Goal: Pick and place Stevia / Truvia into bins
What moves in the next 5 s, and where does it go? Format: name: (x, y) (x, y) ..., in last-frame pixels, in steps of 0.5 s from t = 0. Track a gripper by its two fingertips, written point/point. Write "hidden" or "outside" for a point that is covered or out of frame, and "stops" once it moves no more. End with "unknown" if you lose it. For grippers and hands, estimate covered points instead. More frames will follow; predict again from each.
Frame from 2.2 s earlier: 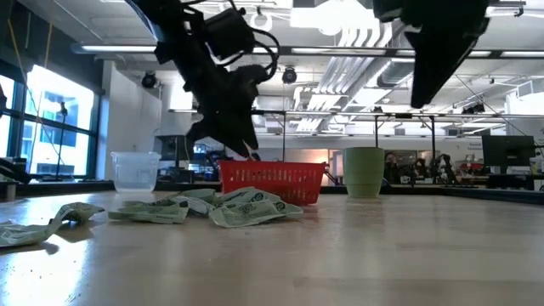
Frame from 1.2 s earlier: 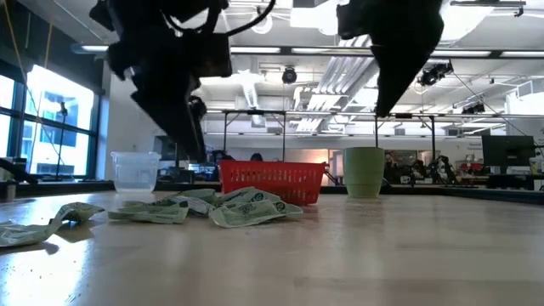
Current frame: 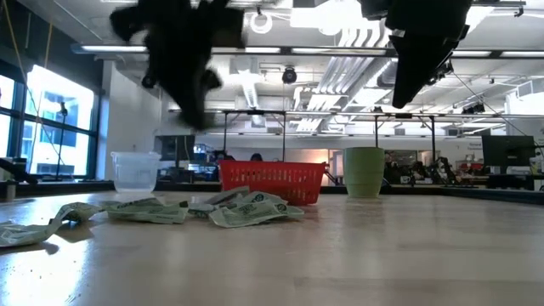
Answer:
green sweetener packet: (192, 122) (171, 140) (128, 198) (131, 197) (167, 162) (211, 114) hidden hidden hidden hidden hidden
green sweetener packet: (143, 202) (143, 202) (143, 202) (143, 202) (143, 202) (143, 202) (143, 202) (145, 202) (149, 191) (157, 164) hidden
robot's left gripper: (201, 136)/(199, 135) (177, 145)/(175, 143) (146, 186)/(133, 183) (131, 204)/(114, 205) (122, 194)/(119, 194) (242, 135)/(242, 134) (240, 141)/(244, 129) (177, 178)/(156, 174) (158, 210)/(145, 211) (157, 186)/(154, 186) (266, 113)/(266, 113)
robot's right gripper: (398, 105)/(405, 99) (394, 104)/(403, 97) (395, 105)/(402, 98) (395, 105)/(403, 98) (392, 106)/(401, 99) (408, 103)/(415, 96) (425, 97)/(431, 89) (407, 96)/(415, 86) (412, 98)/(419, 89) (411, 98)/(419, 89) (402, 98)/(412, 87)

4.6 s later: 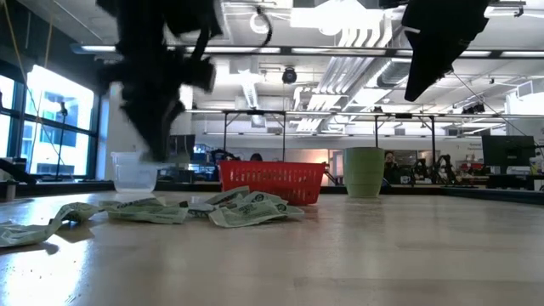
green sweetener packet: (273, 210) (273, 210) (273, 210) (273, 210) (269, 210) (265, 193) (277, 150) (306, 158) (341, 207) (348, 217) (348, 217)
green sweetener packet: (258, 201) (258, 201) (258, 201) (258, 201) (256, 201) (253, 185) (269, 145) (293, 149) (315, 191) (318, 200) (315, 202)
green sweetener packet: (245, 203) (245, 203) (245, 203) (245, 203) (244, 203) (242, 191) (261, 150) (284, 154) (300, 196) (304, 205) (306, 205)
green sweetener packet: (245, 214) (245, 214) (245, 214) (245, 214) (242, 214) (224, 214) (213, 214) stops
robot's left gripper: (164, 164)/(161, 164) (266, 131)/(267, 131) (235, 127)/(234, 120) (133, 139)/(114, 129) (51, 122)/(39, 109) (57, 122)/(45, 115) (63, 120)/(54, 113) (66, 119)/(61, 110) (71, 118)/(65, 110) stops
robot's right gripper: (410, 98)/(418, 88) (403, 98)/(413, 88) (410, 96)/(418, 87) (381, 112)/(363, 118) (273, 181)/(273, 184) (269, 207)/(271, 208) (289, 125)/(289, 125) (329, 150)/(328, 155) (354, 171)/(335, 170) (311, 195)/(309, 195) (311, 167)/(311, 167)

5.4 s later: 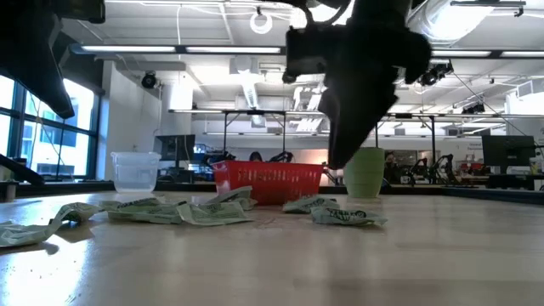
green sweetener packet: (311, 204) (311, 204) (311, 204) (312, 204) (313, 206) (311, 209) (311, 209) (326, 203) (300, 174) hidden hidden
robot's left gripper: (71, 119)/(65, 112) (73, 118)/(67, 111) (58, 121)/(49, 112) (72, 117)/(69, 108) (74, 117)/(71, 108) (74, 117)/(69, 109) (75, 117)/(72, 109) (75, 116)/(72, 108) (77, 116)/(74, 109) (74, 122)/(71, 115) (64, 137)/(61, 129)
robot's right gripper: (336, 164)/(332, 165) (319, 171)/(314, 174) (314, 177)/(313, 180) (311, 183)/(310, 185) (320, 211)/(320, 211) (296, 142)/(296, 143) (324, 176)/(301, 174) (342, 220)/(331, 218) (274, 131)/(274, 131) (284, 127)/(285, 134) (316, 185)/(317, 183)

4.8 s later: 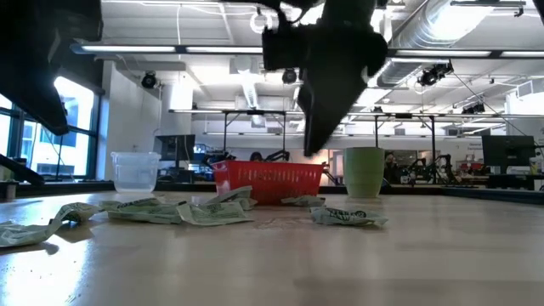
green sweetener packet: (130, 205) (130, 205) (130, 205) (130, 205) (130, 205) (130, 205) (130, 205) (130, 205) (134, 200) (171, 162) (253, 128)
green sweetener packet: (303, 201) (303, 201) (307, 201) (322, 136) hidden hidden hidden hidden hidden hidden hidden
robot's left gripper: (64, 136)/(61, 127) (67, 137)/(64, 131) (70, 134)/(68, 130) (72, 133)/(70, 128) (111, 118)/(109, 110) (129, 82)/(123, 62) (112, 98)/(101, 78) (138, 151)/(127, 135) (138, 216)/(140, 222) (189, 155)/(190, 155) (263, 134)/(269, 127)
robot's right gripper: (311, 149)/(306, 153) (308, 193)/(315, 191) (299, 205)/(305, 203) (319, 153)/(320, 153) (260, 140)/(263, 143) (343, 134)/(333, 144) (340, 179)/(328, 185) (390, 171)/(376, 171) (422, 172)/(408, 164) (421, 162)/(413, 153) (418, 161)/(409, 154)

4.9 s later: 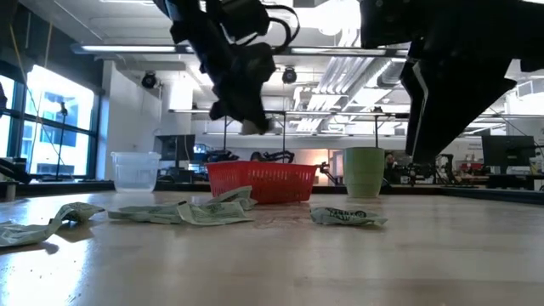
green sweetener packet: (348, 217) (348, 217) (351, 214) (360, 201) hidden hidden hidden hidden hidden hidden hidden
green sweetener packet: (229, 196) (229, 196) (229, 196) (229, 196) (229, 196) (229, 196) (229, 196) (218, 175) (228, 142) (266, 141) hidden
robot's left gripper: (262, 134)/(266, 129) (246, 109)/(258, 90) (172, 78)/(177, 63) (74, 114)/(78, 108) (102, 165)/(111, 143) (162, 153)/(156, 134) (220, 182)/(217, 181) (225, 209)/(223, 210) (235, 102)/(235, 101) (240, 127)/(248, 100) (116, 92)/(118, 51)
robot's right gripper: (418, 160)/(411, 153) (383, 201)/(376, 200) (345, 233)/(339, 226) (358, 205)/(358, 205) (278, 141)/(282, 144) (342, 138)/(331, 138) (403, 147)/(392, 143) (397, 142)/(394, 138) (382, 144)/(382, 137) (334, 135)/(329, 135) (270, 175)/(240, 158)

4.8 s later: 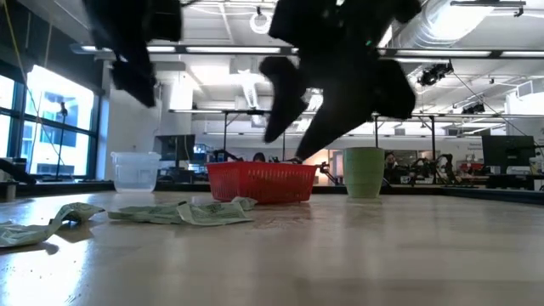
red plastic basket: (261, 182) (264, 182) (271, 183) stops
green sweetener packet: (239, 204) (242, 203) (246, 202) (256, 166) (264, 139) hidden hidden hidden hidden hidden hidden
green sweetener packet: (192, 208) (192, 208) (192, 208) (192, 208) (192, 208) (192, 208) (204, 181) (233, 114) hidden hidden hidden
robot's left gripper: (156, 109)/(151, 76) (104, 81)/(111, 41) (111, 81)/(117, 43) (112, 80)/(116, 43) (110, 97)/(109, 67) (151, 174)/(126, 172) (183, 213)/(158, 216) (223, 127)/(222, 127) (240, 144)/(240, 139) (119, 90)/(115, 65) (44, 112)/(38, 91)
robot's right gripper: (299, 154)/(270, 140) (250, 201)/(224, 190) (272, 209)/(259, 205) (233, 157)/(232, 156) (267, 143)/(268, 143) (315, 97)/(307, 98) (401, 106)/(396, 104) (424, 122)/(419, 117) (399, 105)/(392, 112) (294, 153)/(269, 163) (245, 231)/(233, 226)

